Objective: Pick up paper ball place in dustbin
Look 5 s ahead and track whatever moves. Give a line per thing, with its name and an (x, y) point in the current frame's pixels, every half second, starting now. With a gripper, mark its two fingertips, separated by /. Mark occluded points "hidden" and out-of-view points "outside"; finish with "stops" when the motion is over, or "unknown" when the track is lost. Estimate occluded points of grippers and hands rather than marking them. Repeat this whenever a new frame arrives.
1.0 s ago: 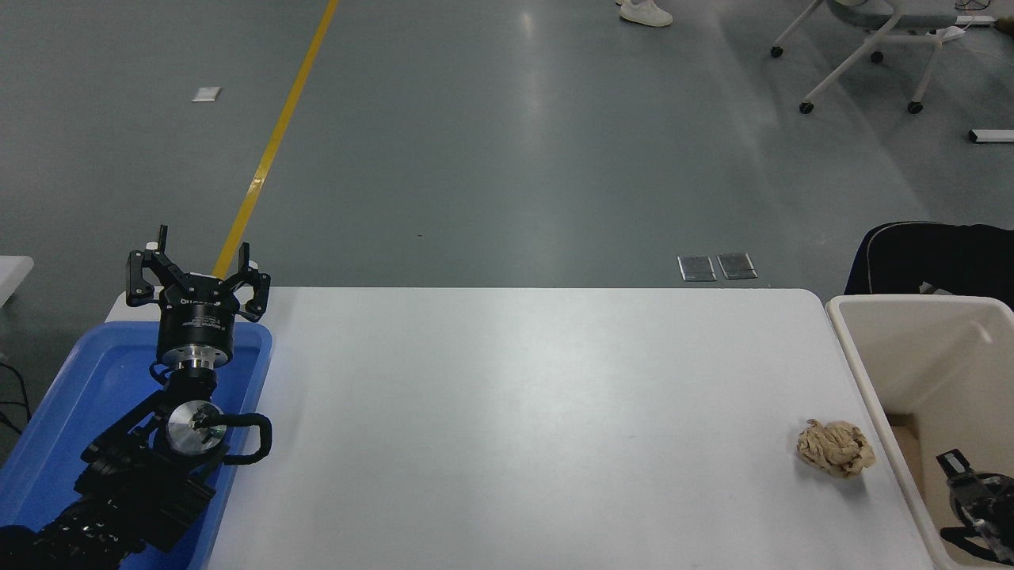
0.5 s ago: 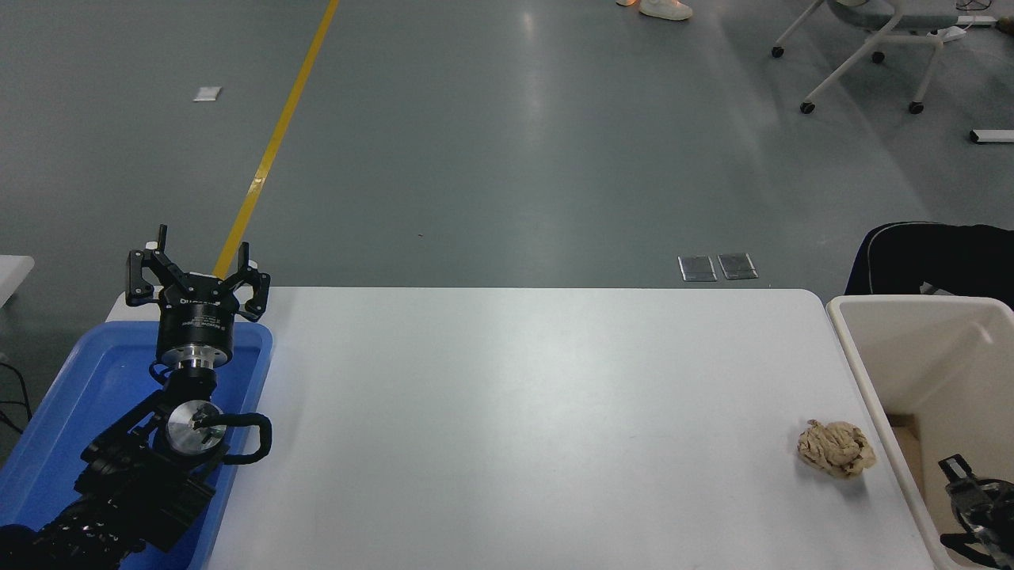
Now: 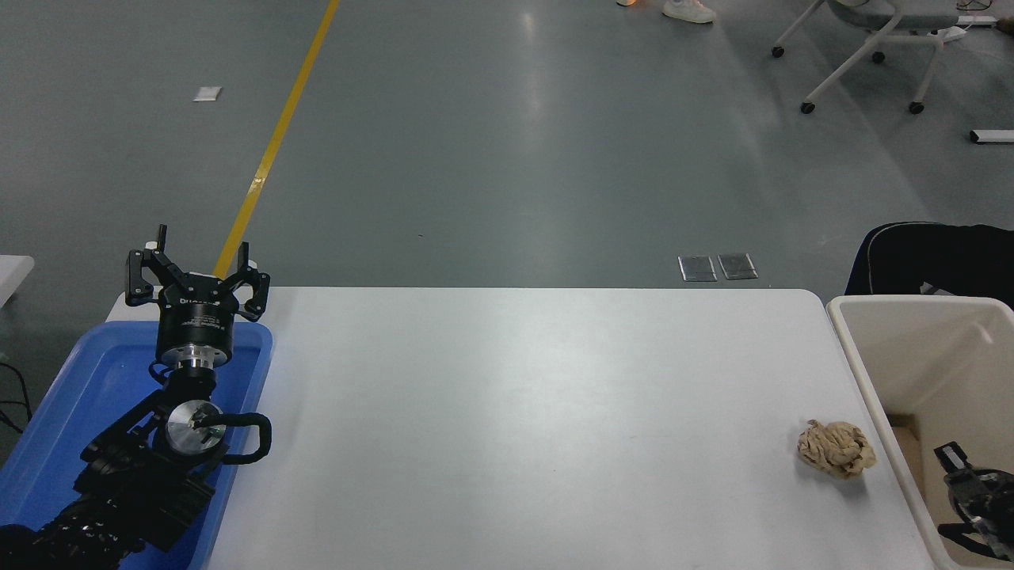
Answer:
robot's right gripper: (956, 466)/(994, 518) (962, 425)/(1004, 485) (920, 383)/(979, 436) (821, 372)/(897, 406) (786, 331)/(873, 353) (791, 291)/(883, 312) (829, 363)/(914, 397) (827, 390)/(899, 429) (824, 424)/(890, 459) (825, 437)/(888, 471) (837, 453)/(838, 453)

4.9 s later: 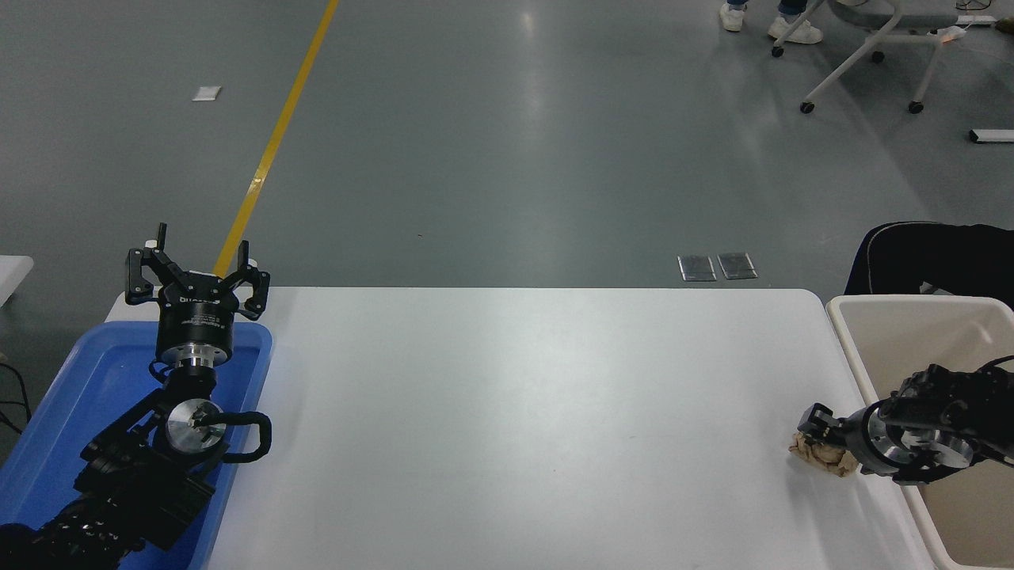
crumpled brown paper ball: (827, 450) (824, 450) (847, 428) (880, 409) (906, 328) (955, 365) (976, 378) (964, 393) (955, 407) hidden hidden
robot's right gripper: (831, 447)/(850, 458) (833, 446)/(833, 446) (855, 427)/(855, 427) (882, 402)/(882, 402) (904, 321)/(904, 321) (965, 363)/(965, 363) (984, 376)/(984, 376) (977, 391)/(977, 391) (951, 387)/(1010, 438) (917, 381)/(975, 430) (839, 338)/(903, 377)

